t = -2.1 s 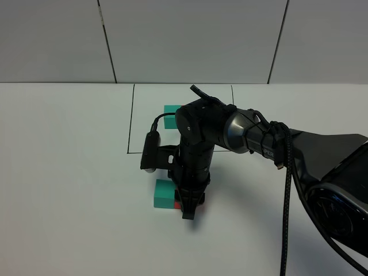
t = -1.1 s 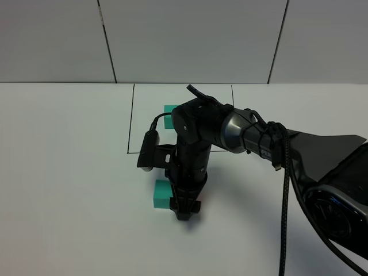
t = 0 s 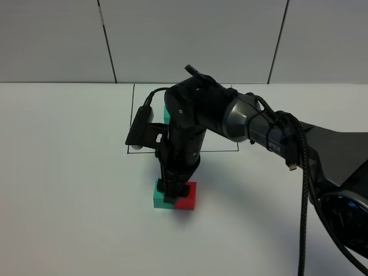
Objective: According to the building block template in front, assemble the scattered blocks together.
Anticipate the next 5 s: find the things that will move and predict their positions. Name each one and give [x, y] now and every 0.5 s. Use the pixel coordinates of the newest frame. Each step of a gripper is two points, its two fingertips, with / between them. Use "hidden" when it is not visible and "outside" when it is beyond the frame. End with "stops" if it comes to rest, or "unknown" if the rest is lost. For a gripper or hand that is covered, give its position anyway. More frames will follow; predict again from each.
black robot gripper: [170, 202]/[183, 164] [216, 161]/[243, 136] [269, 130]/[304, 116] [333, 124]/[367, 114] outside outside outside outside outside outside outside

